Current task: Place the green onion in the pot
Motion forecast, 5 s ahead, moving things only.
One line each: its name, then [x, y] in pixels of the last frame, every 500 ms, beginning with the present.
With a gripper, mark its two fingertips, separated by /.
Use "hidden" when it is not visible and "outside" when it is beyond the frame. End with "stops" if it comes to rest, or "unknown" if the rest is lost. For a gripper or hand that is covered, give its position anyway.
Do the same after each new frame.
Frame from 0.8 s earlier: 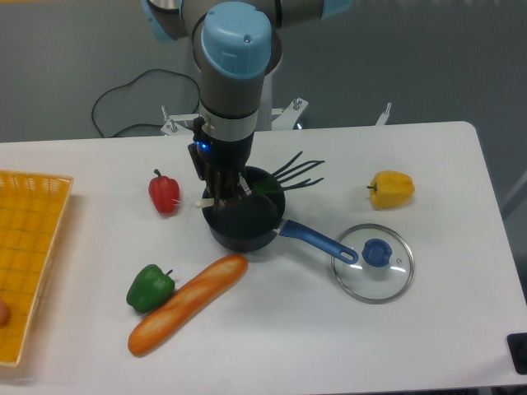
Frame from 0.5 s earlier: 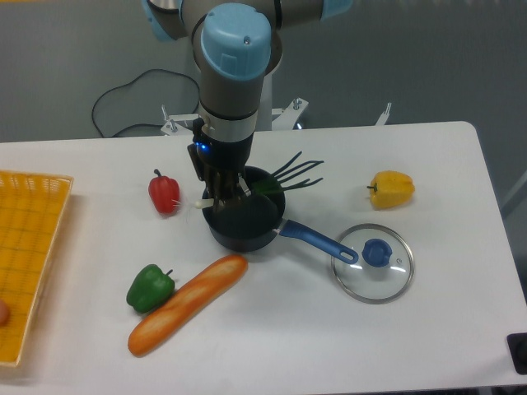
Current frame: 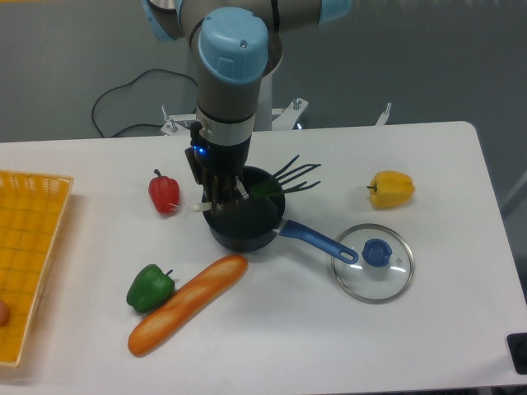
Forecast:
green onion: [261, 189] [251, 190] [236, 195] [225, 199] [213, 201] [207, 203] [204, 203] [203, 202] [205, 208] [208, 216] [208, 214]
gripper: [216, 210]/[216, 210] [207, 210]/[207, 210] [189, 216]/[189, 216] [181, 223]/[181, 223] [167, 225]/[167, 225] [162, 228]/[162, 228] [155, 229]/[155, 229] [154, 225]/[154, 225] [156, 233]/[156, 233] [157, 246]/[157, 246] [157, 239]/[157, 239]

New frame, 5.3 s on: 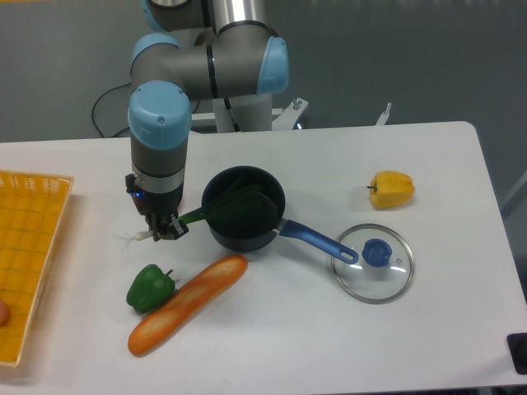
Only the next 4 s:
gripper: [158, 235]/[158, 235] [162, 233]/[162, 233] [171, 232]/[171, 232] [169, 229]/[169, 229] [168, 227]/[168, 227] [170, 231]/[166, 223] [186, 245]/[164, 208] [198, 241]/[173, 206] [217, 238]/[191, 204]

